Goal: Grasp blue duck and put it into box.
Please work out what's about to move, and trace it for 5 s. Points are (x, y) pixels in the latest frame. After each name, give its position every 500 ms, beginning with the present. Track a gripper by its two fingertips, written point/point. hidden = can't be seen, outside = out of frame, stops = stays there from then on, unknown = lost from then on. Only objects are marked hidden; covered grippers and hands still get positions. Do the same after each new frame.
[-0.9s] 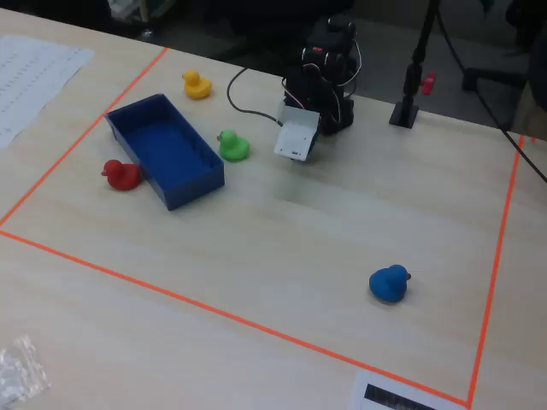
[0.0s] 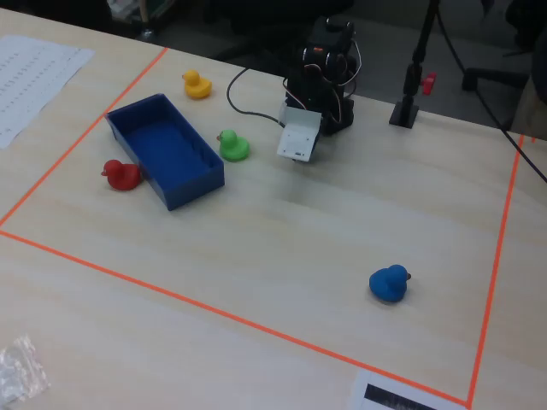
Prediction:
blue rubber duck: (390, 284) (390, 284) (390, 284) (390, 284) (390, 284) (390, 284) (390, 284) (389, 284) (388, 286) (377, 291) (332, 266)
gripper: (297, 162)/(297, 162) (296, 162)/(296, 162) (297, 162)/(297, 162) (293, 160)/(293, 160) (319, 159)/(323, 159) (364, 197)/(405, 191) (390, 281)/(433, 274) (380, 290)/(421, 285) (371, 297)/(412, 292) (357, 300)/(386, 298) (328, 286)/(339, 286)

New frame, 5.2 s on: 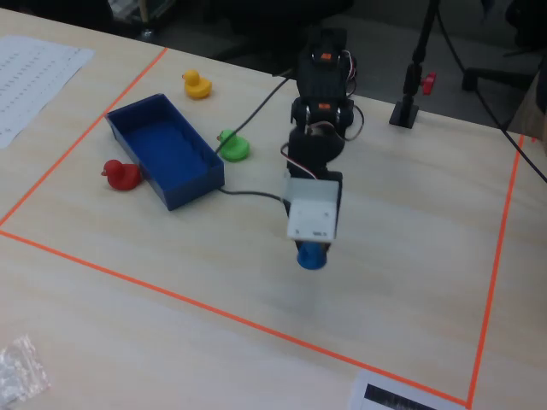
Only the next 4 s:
blue rubber duck: (312, 252) (150, 142) (141, 104) (144, 116) (142, 135) (143, 142) stops
gripper: (300, 255)/(311, 257) (135, 150)/(140, 154) (137, 87)/(139, 92) (141, 120)/(143, 125) (138, 115)/(148, 135) (235, 142)/(238, 144) (301, 165)/(301, 165) stops

